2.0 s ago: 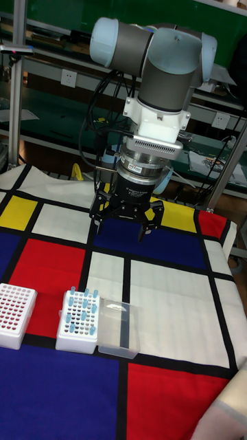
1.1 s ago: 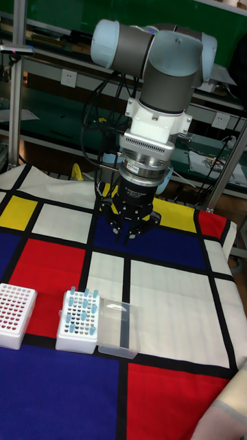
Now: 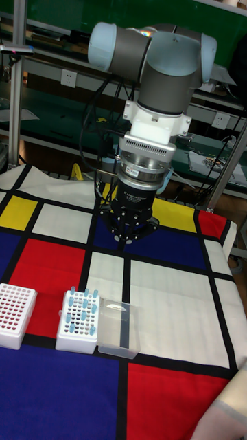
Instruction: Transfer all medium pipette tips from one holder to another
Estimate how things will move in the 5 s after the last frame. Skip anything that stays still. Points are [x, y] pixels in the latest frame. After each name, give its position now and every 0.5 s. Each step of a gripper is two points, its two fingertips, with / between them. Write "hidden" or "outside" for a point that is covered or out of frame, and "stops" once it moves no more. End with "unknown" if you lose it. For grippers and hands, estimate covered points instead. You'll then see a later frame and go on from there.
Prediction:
black two-finger gripper: [119, 250]/[122, 251] [107, 254]/[117, 256] [101, 255]/[111, 257] [100, 255]/[105, 256] [99, 254]/[103, 254] [99, 252]/[102, 253] [101, 250]/[104, 250] [102, 253]/[107, 254] [103, 260]/[110, 261] [102, 266]/[111, 267] [101, 275]/[104, 276]

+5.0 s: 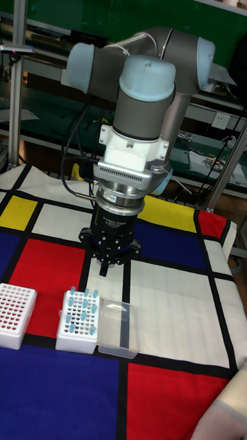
black two-finger gripper: [101, 275]/[104, 276] [92, 274]/[99, 276] [80, 272]/[93, 276] [74, 276]/[87, 280] [66, 282]/[79, 285] [62, 286]/[76, 288] [65, 287]/[78, 289] [68, 288]/[80, 290] [69, 290]/[80, 291] [68, 289]/[79, 291] [67, 288]/[78, 290]

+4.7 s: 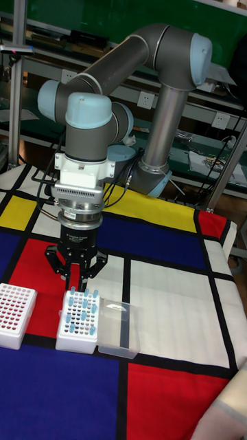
blue pipette tip: [72, 296] [72, 295] [71, 295] [71, 294] [71, 293] [70, 292] [70, 292] [69, 292] [68, 292] [68, 293] [70, 295]
white tip holder with clear hinged lid: [96, 325] [96, 324] [96, 324] [97, 322] [97, 320] [97, 319] [96, 319] [96, 319] [95, 319] [94, 321] [94, 325]
black two-finger gripper: [67, 289]/[79, 291] [67, 288]/[77, 289] [66, 286]/[75, 287] [66, 284]/[74, 286] [65, 283]/[73, 284] [64, 282]/[73, 284] [64, 281]/[72, 283] [63, 281]/[71, 283] [62, 281]/[70, 283] [61, 280]/[70, 283] [59, 279]/[71, 283]

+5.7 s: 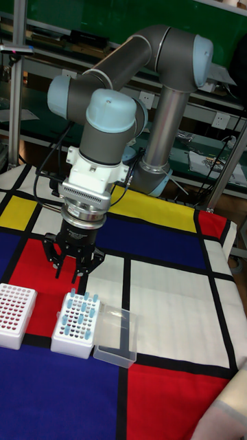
black two-finger gripper: [57, 278]/[73, 283] [58, 280]/[76, 285] [59, 284]/[76, 289] [60, 288]/[76, 294] [61, 291]/[77, 297] [63, 292]/[77, 296] [65, 292]/[78, 296] [66, 293]/[78, 296] [68, 293]/[77, 296] [70, 294]/[76, 295] [69, 292]/[75, 294]

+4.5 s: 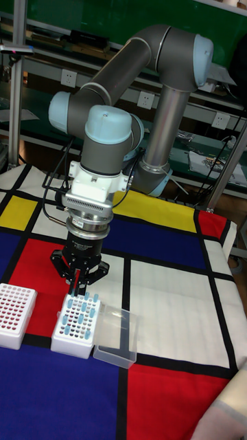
blue pipette tip: [72, 298] [71, 296] [70, 295] [69, 292] [68, 289] [68, 285] [58, 278] [49, 271] [41, 270] [32, 269] [24, 268]
black two-finger gripper: [70, 294]/[76, 295] [69, 292]/[75, 294] [68, 290]/[74, 292] [67, 288]/[73, 289] [67, 284]/[73, 286] [66, 281]/[72, 283] [57, 273]/[63, 275] [48, 265]/[54, 267] [39, 264]/[45, 266] [30, 263]/[36, 264] [21, 262]/[27, 263]

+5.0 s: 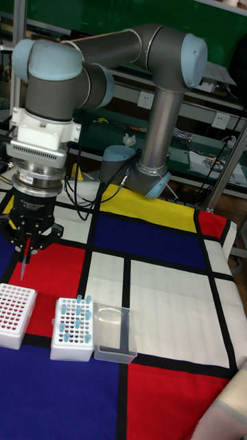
blue pipette tip: [24, 268] [19, 268] [13, 266] [6, 264] [3, 266] [3, 271] [2, 276] [3, 277] [4, 276] stops
black two-finger gripper: [21, 262]/[27, 263] [18, 262]/[23, 264] [12, 260]/[17, 262] [4, 258]/[10, 260] [1, 260]/[7, 262] [0, 265]/[6, 267] [0, 270]/[6, 272] [1, 271]/[6, 273] [2, 270]/[8, 272] stops

